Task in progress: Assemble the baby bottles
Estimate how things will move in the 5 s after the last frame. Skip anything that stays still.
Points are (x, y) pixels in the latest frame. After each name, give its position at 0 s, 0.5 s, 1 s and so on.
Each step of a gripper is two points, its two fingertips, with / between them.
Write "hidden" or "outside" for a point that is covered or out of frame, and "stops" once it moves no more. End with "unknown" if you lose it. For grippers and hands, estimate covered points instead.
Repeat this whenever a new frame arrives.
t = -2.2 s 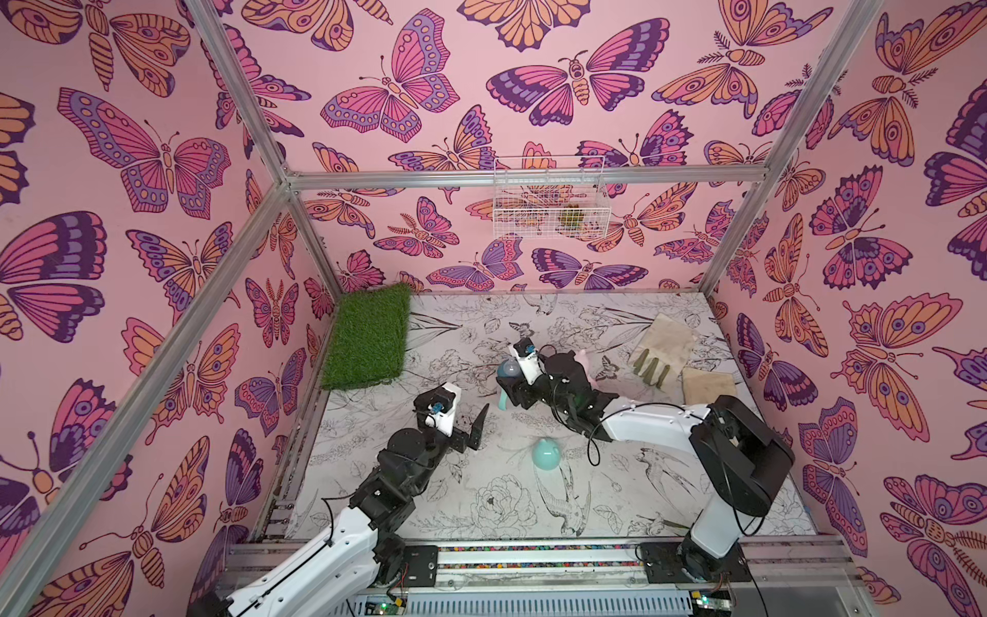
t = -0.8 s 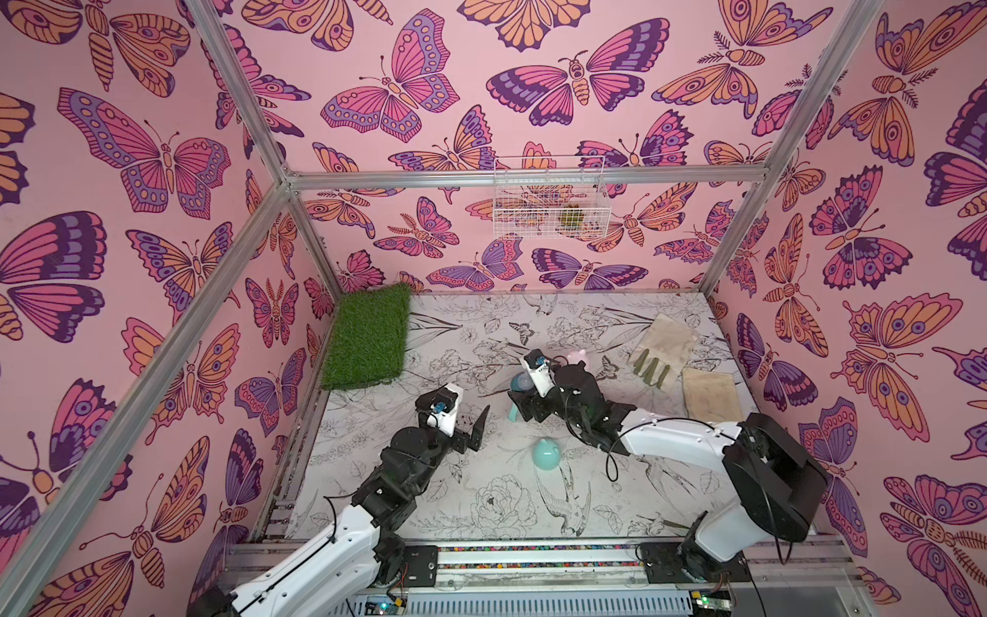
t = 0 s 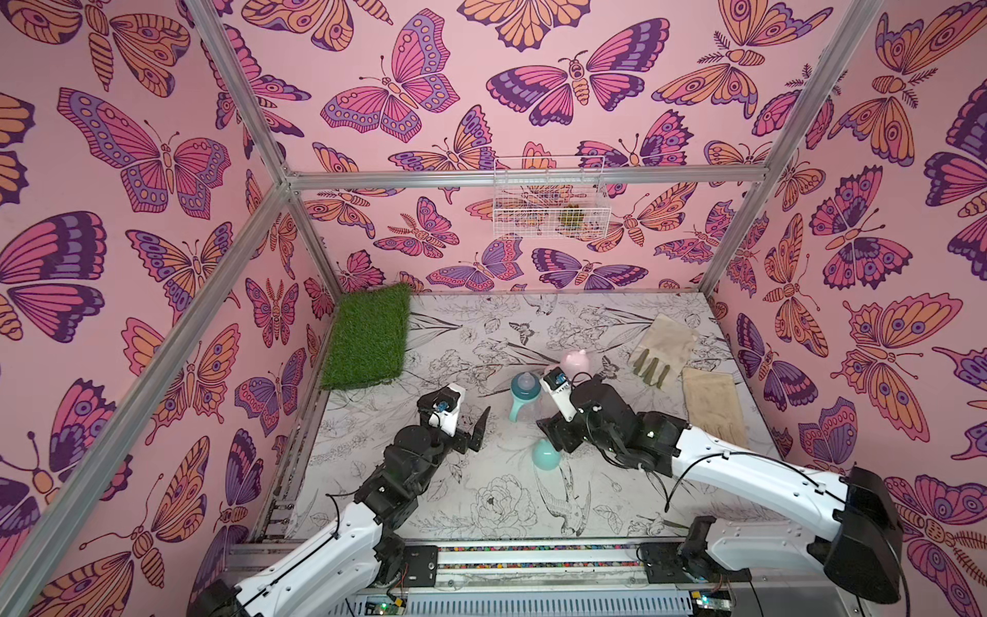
teal dome cap: (546, 453) (546, 453) hidden hidden hidden hidden (528, 361) (526, 370) (526, 373) hidden hidden
robot's right gripper: (539, 423)/(562, 404) (545, 461)/(564, 442) (537, 460)/(556, 441) (534, 458)/(554, 439) (540, 454)/(558, 437) (542, 395)/(562, 378) (515, 368)/(533, 351) (515, 373)/(533, 355) (514, 381)/(532, 363) stops

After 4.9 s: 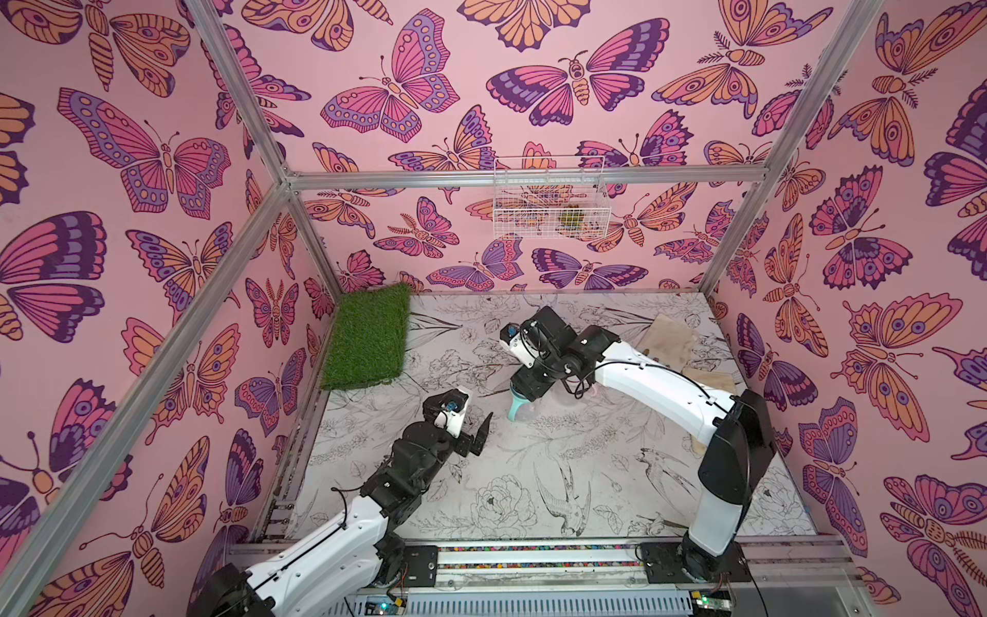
robot's left gripper: (453, 392)/(490, 413) (454, 393)/(491, 414) (455, 393)/(492, 415) (456, 392)/(492, 414) (460, 371)/(498, 392) (477, 341)/(513, 360) (487, 349)/(521, 367) (491, 346)/(525, 363) (493, 347)/(525, 363) (496, 349)/(526, 363) (499, 352)/(529, 365)
robot's right gripper: (515, 388)/(534, 369) (513, 388)/(532, 368) (512, 389)/(531, 369) (510, 389)/(533, 364) (519, 361)/(542, 345) (524, 357)/(546, 352) (527, 362)/(549, 358) (528, 367)/(550, 363) (528, 366)/(548, 364) stops

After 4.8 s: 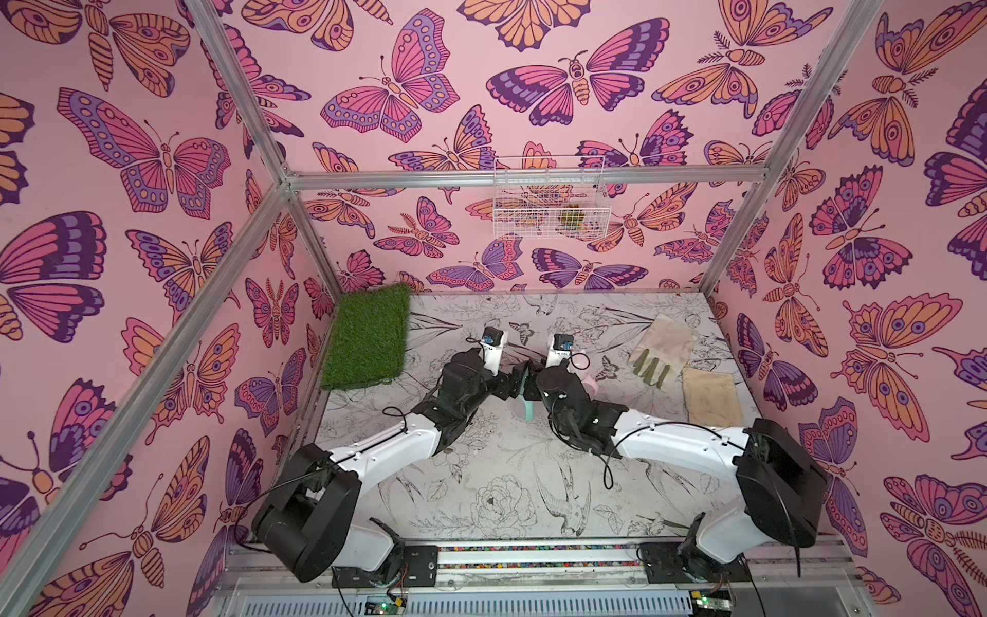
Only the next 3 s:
robot's left gripper: (498, 351)/(528, 365) (499, 352)/(528, 365) (499, 352)/(530, 365) (498, 342)/(533, 358) (422, 329)/(463, 338) (384, 390)/(421, 387) (385, 385)/(422, 383)
robot's right gripper: (530, 363)/(541, 363) (530, 363)/(541, 364) (531, 363)/(550, 363) (534, 352)/(561, 348) (609, 331)/(645, 329) (650, 389)/(690, 394) (639, 381)/(677, 383)

